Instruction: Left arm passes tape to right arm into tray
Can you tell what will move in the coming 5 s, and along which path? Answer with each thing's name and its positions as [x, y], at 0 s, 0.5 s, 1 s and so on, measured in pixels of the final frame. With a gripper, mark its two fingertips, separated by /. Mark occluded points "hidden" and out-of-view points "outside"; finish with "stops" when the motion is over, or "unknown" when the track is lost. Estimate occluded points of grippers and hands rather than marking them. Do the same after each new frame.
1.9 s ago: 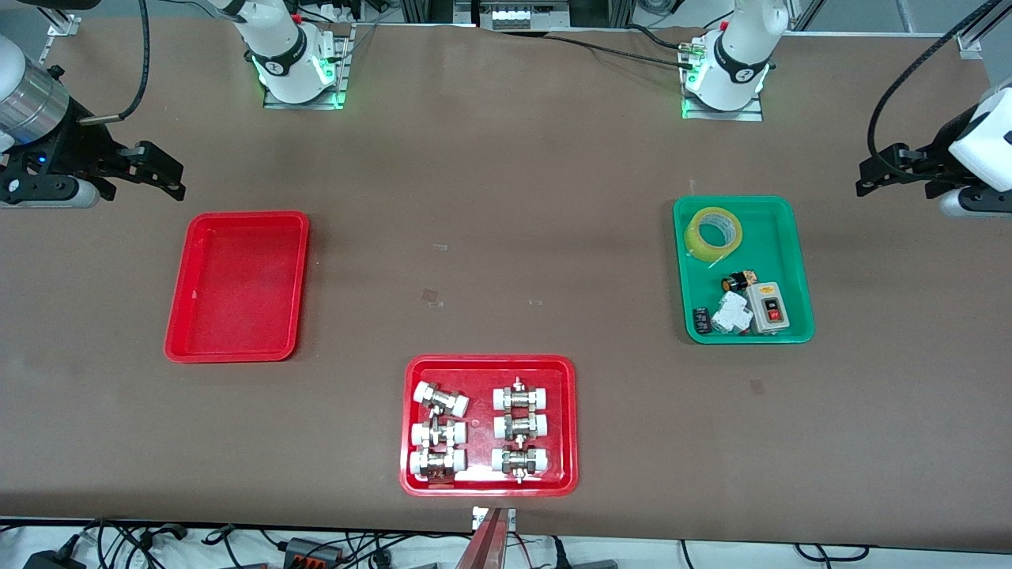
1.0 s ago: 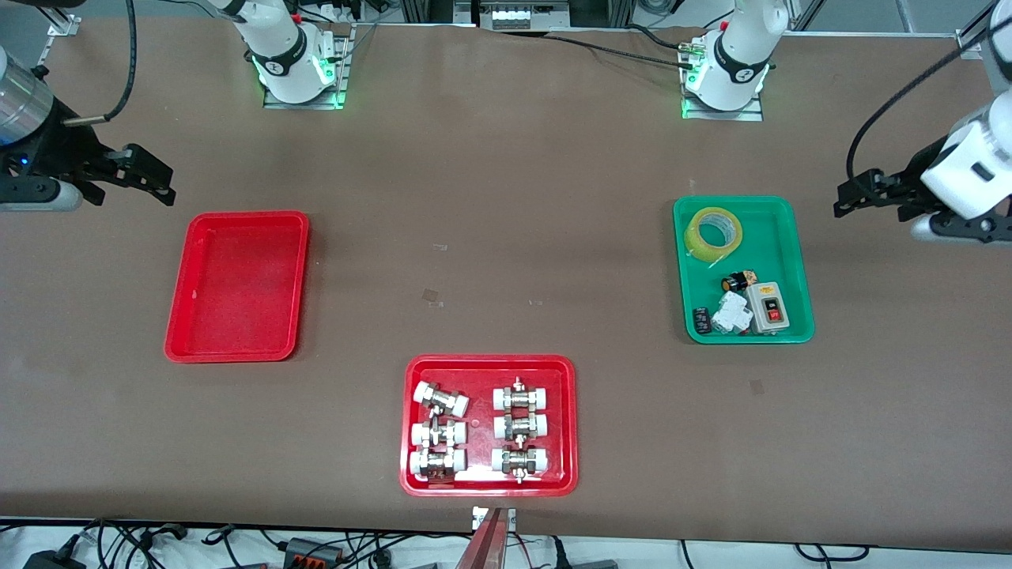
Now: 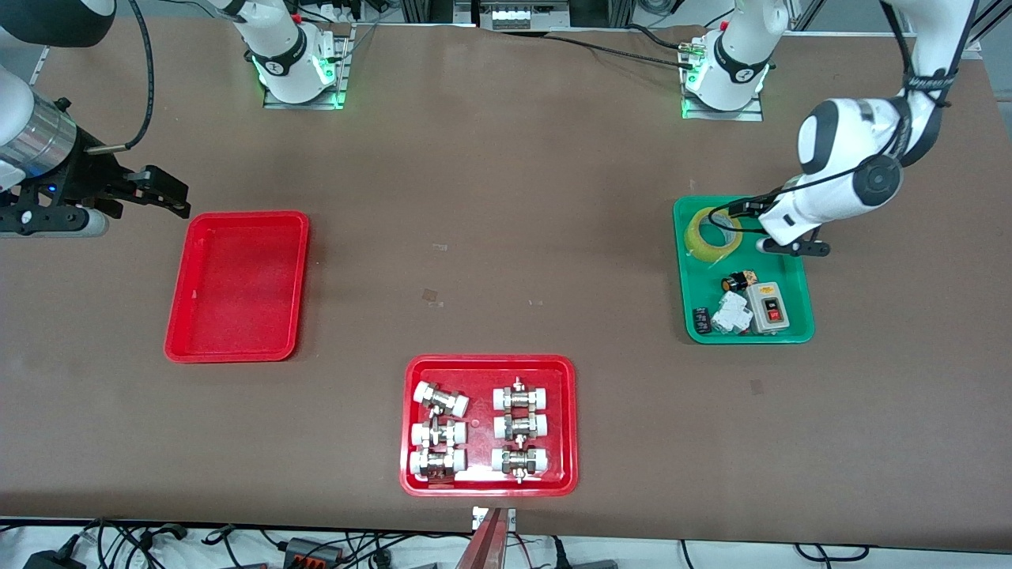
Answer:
yellow tape roll: [713, 234] [713, 234] [715, 232] [717, 224] [686, 221] [631, 231] [557, 251] [481, 268] [448, 283] stops
robot's left gripper: [733, 215]/[773, 218] [719, 227]/[756, 231] [727, 231]/[742, 232] [738, 226]/[747, 226] [730, 219]/[740, 220] [647, 237]/[658, 241] [575, 266]/[585, 269] [494, 267]/[504, 268] [460, 285]/[469, 285] stops
robot's right gripper: [123, 213]/[185, 213] [120, 213]/[183, 213] [120, 213]/[183, 213] [121, 212]/[183, 212] [159, 211]/[218, 208] [240, 218]/[288, 211] [303, 236]/[339, 230] [356, 266]/[385, 254] [399, 279]/[429, 264] [405, 289]/[435, 274] [419, 289]/[437, 280]

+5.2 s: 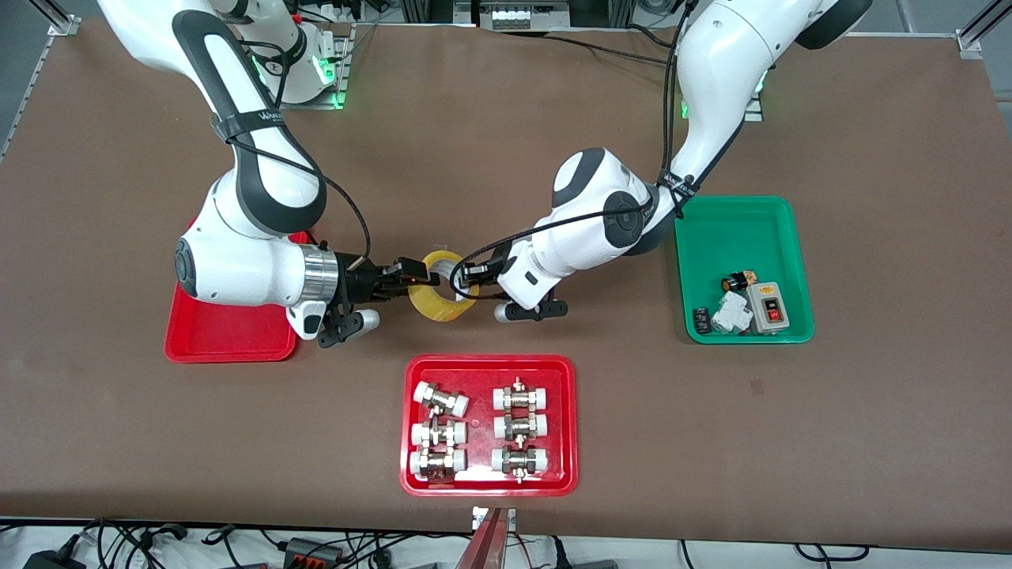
yellow tape roll: [443, 284] [446, 291] [363, 279] [279, 267] [262, 266] [258, 270] stops
robot's left gripper: [458, 284]/[467, 284] [468, 297]/[501, 295] [617, 290]/[662, 293] [729, 243]/[784, 247] [748, 245]/[804, 252] [813, 238]/[872, 243] [857, 239]/[919, 239] [861, 205]/[926, 204] [860, 203]/[925, 201] [840, 197]/[905, 199] [839, 196]/[904, 198]
robot's right gripper: [419, 290]/[437, 280] [422, 292]/[440, 282] [309, 276]/[322, 266] [248, 271]/[256, 260] [243, 269]/[250, 259] [222, 287]/[240, 265] [188, 305]/[219, 276] [133, 257]/[184, 238] [114, 188]/[177, 182] [112, 160]/[174, 157] [95, 162]/[159, 162]

